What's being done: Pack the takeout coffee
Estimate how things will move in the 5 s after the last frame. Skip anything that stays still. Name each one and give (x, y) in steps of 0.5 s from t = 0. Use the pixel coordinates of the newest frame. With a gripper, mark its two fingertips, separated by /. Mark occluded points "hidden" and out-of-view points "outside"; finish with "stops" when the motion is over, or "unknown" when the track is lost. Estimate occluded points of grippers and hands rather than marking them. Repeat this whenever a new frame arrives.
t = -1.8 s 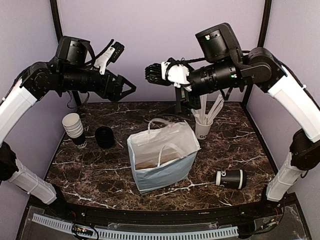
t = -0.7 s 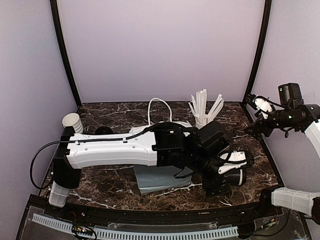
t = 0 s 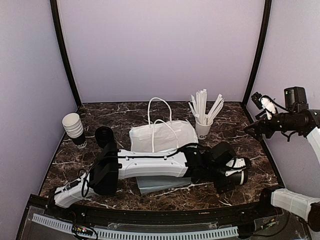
black lidded coffee cup: (232, 176) (235, 173) (237, 173) (237, 172) (226, 138) (191, 114) (162, 117) (162, 124) (162, 127) (162, 127) (178, 101)
robot's left gripper: (229, 167)/(233, 188) (225, 169)/(228, 189) (225, 169)/(231, 187) (226, 176)/(232, 189) (235, 139)/(242, 160) (177, 121)/(184, 146) (145, 114)/(154, 138) (151, 126)/(158, 150) (152, 128)/(159, 152) (152, 127)/(160, 152) (130, 112)/(144, 142)
robot's right gripper: (245, 129)/(257, 117) (245, 130)/(256, 118) (246, 129)/(257, 118) (247, 126)/(258, 116) (259, 73)/(267, 59) (254, 65)/(246, 52) (203, 96)/(194, 76) (191, 119)/(178, 96) (188, 128)/(176, 104) (185, 125)/(176, 106) (186, 112)/(182, 94)

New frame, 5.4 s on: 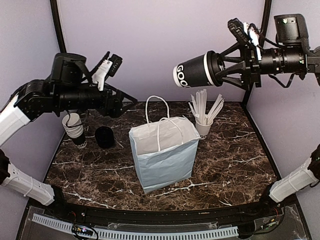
black lidded coffee cup: (198, 71) (191, 97) (186, 130) hidden hidden (197, 169) (197, 174) (199, 180) (196, 183) hidden hidden
pale blue paper bag: (164, 155) (164, 155) (166, 156) (171, 163) (176, 172) (180, 183) (181, 186) (182, 188) (182, 189) (181, 188) (178, 182)
brown cardboard cup carrier: hidden hidden hidden hidden (173, 169) (179, 179) (179, 181) (180, 183) (179, 184) hidden hidden
robot's left gripper: (121, 94)/(136, 102) (138, 127)/(146, 132) (140, 120)/(150, 127) (133, 116)/(144, 120) (151, 140)/(160, 142) (162, 160)/(169, 163) (161, 158)/(168, 162) (161, 157)/(168, 161) (164, 157)/(170, 161) (166, 160)/(171, 164) (162, 161)/(166, 163)
robot's right gripper: (216, 75)/(219, 58) (203, 100)/(206, 83) (196, 132)/(193, 112) (201, 160)/(194, 138) (207, 169)/(197, 149) (211, 177)/(198, 160) (210, 180)/(197, 165) (214, 185)/(199, 173) (209, 188)/(194, 177) (200, 183)/(186, 170) (191, 177)/(179, 162)

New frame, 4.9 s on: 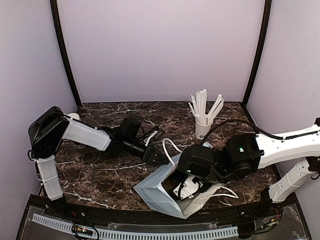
black lidded coffee cup: hidden hidden hidden hidden hidden hidden hidden hidden hidden (177, 135) (177, 124)
pale blue paper bag: (178, 183) (176, 180) (168, 171) (167, 168) (171, 166) (174, 162) (176, 156) (174, 155) (171, 150) (175, 150) (174, 149)
brown cardboard cup carrier: hidden hidden (169, 179) hidden hidden hidden hidden hidden (167, 161) hidden hidden
robot's left gripper: (164, 160)/(168, 163) (162, 162)/(165, 164) (155, 155)/(159, 157) (148, 148)/(151, 151) (139, 140)/(143, 145) (127, 127)/(131, 135) (127, 124)/(130, 130) (143, 117)/(148, 121) (142, 130)/(151, 133) (140, 130)/(149, 134) (138, 122)/(146, 128)
robot's right gripper: (193, 179)/(181, 164) (191, 178)/(180, 163) (184, 173)/(174, 157) (179, 175)/(170, 161) (178, 176)/(170, 162) (174, 162)/(167, 145) (178, 156)/(172, 137) (178, 166)/(172, 149) (177, 163)/(172, 146) (180, 144)/(174, 121) (175, 135)/(170, 111)

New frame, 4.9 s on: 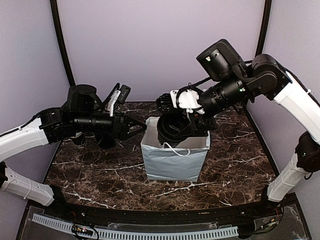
black lidded coffee cup: (173, 130) (211, 81) (232, 146) (227, 165) (227, 165) (227, 165) (227, 166) (227, 166) (225, 159) (221, 119) (203, 105)
robot's left gripper: (138, 123)/(146, 128) (137, 112)/(146, 119) (136, 113)/(146, 119) (132, 113)/(141, 120) (132, 117)/(141, 124) (132, 118)/(142, 125) (132, 118)/(142, 125) (133, 119)/(143, 126) (136, 106)/(146, 111) (153, 102)/(160, 109) (155, 110)/(162, 116)
robot's right gripper: (175, 137)/(170, 113) (211, 88)/(215, 66) (231, 147)/(234, 132) (226, 164)/(228, 151) (227, 165)/(228, 151) (231, 163)/(230, 148) (232, 168)/(230, 152) (231, 167)/(229, 152) (230, 167)/(228, 153) (229, 117)/(230, 101) (211, 112)/(210, 93)

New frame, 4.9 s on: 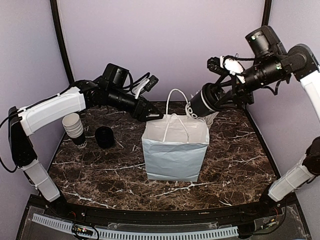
black lidded coffee cup: (205, 101) (190, 135) (181, 156) hidden hidden (196, 166) (193, 165) (190, 165) (187, 166) (183, 163) hidden
pale blue paper bag: (174, 148) (175, 153) (176, 161) (180, 173) (180, 177) (181, 178) (180, 177) (180, 177) (180, 178) (179, 173) (174, 168)
brown cardboard cup carrier: hidden hidden (174, 165) (178, 169) (179, 172) (179, 173) (178, 173) (178, 173) (178, 173) (177, 170) (175, 173)
robot's left gripper: (156, 111)/(163, 117) (142, 95)/(149, 100) (148, 117)/(154, 118) (158, 151)/(164, 153) (158, 150)/(164, 152) (159, 152)/(165, 154) (160, 151)/(165, 153) (161, 151)/(165, 153) (161, 158)/(166, 159) stops
robot's right gripper: (216, 105)/(216, 87) (191, 133)/(188, 114) (210, 171)/(198, 150) (213, 170)/(202, 150) (217, 177)/(204, 159) (206, 174)/(194, 157) (204, 178)/(193, 162) (199, 174)/(189, 159) (196, 172)/(187, 156) (194, 171)/(185, 155) (188, 169)/(181, 152)

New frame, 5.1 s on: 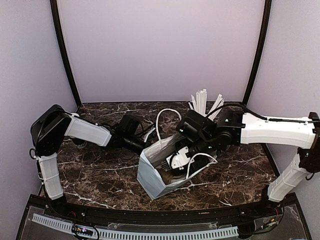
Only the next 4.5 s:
pale blue paper bag: (173, 166) (169, 167) (166, 168) (166, 167) (166, 167) (167, 168) (170, 171) (173, 173) stops
robot's left gripper: (161, 157)/(166, 158) (157, 157)/(162, 158) (154, 154)/(159, 156) (152, 151)/(157, 153) (148, 150)/(153, 152) (146, 150)/(151, 152) (144, 153)/(149, 155) stops
robot's right gripper: (186, 170)/(178, 153) (185, 175)/(176, 159) (182, 174)/(174, 159) (179, 174)/(172, 160) (179, 174)/(172, 159) (181, 175)/(174, 160) (183, 177)/(175, 161) (185, 175)/(176, 154) (185, 166)/(175, 141) (190, 122)/(188, 103)

